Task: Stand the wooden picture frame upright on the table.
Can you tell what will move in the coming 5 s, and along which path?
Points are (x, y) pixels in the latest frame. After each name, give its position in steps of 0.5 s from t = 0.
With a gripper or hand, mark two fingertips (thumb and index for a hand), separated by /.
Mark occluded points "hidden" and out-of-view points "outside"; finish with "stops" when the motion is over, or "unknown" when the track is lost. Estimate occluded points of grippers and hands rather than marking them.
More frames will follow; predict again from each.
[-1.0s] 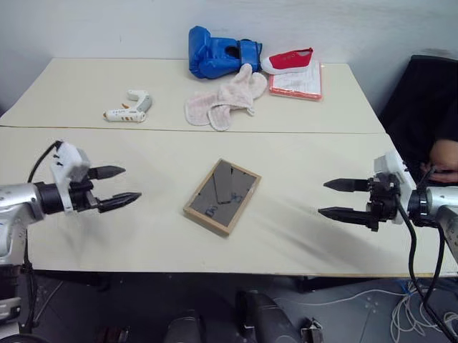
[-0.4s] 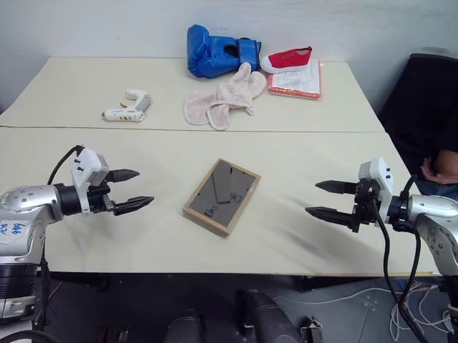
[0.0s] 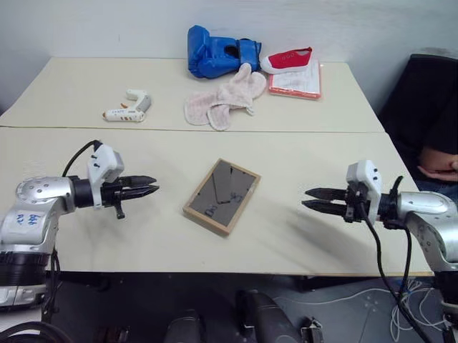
wooden picture frame: (223, 197) (223, 197) (238, 203) (238, 203) (236, 204) (225, 204) (217, 193) (220, 184) (220, 184) (223, 186) (224, 176)
left gripper: (157, 180)/(160, 187) (193, 191)/(194, 193) (211, 214)/(212, 217) (204, 217)/(203, 219) (220, 217)/(215, 222) (226, 218)/(222, 222) (217, 209)/(214, 213) (218, 204)/(214, 207) (217, 203)/(213, 207) (220, 204)/(216, 208) (198, 204)/(190, 200)
right gripper: (305, 192)/(301, 202) (267, 194)/(267, 195) (257, 184)/(257, 186) (268, 199)/(268, 201) (259, 203)/(259, 204) (256, 205)/(256, 209) (265, 189)/(261, 203) (234, 163)/(226, 189) (257, 155)/(253, 185) (261, 156)/(264, 182) (252, 161)/(254, 183)
human hand: (452, 164)/(418, 167) (457, 161)/(421, 164) (452, 145)/(414, 154) (451, 146)/(414, 155) (451, 152)/(415, 161) (454, 153)/(419, 162) (452, 152)/(418, 161) (448, 150)/(414, 158) (446, 147)/(412, 156) (441, 144)/(408, 152) (441, 144)/(408, 153)

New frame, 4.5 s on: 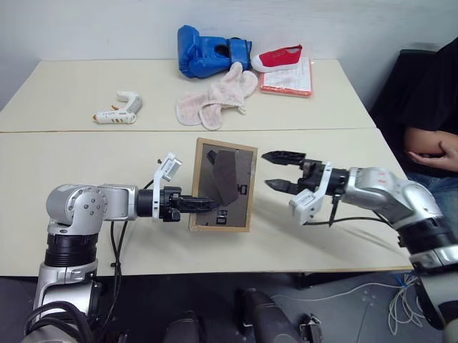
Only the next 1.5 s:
wooden picture frame: (223, 186) (224, 176) (225, 167) (230, 145)
left gripper: (220, 204)/(216, 208) (198, 204)/(190, 200) (176, 204)/(165, 192) (162, 202)/(146, 185)
right gripper: (261, 156)/(264, 182) (252, 161)/(254, 183) (243, 167)/(244, 184) (238, 164)/(233, 176)

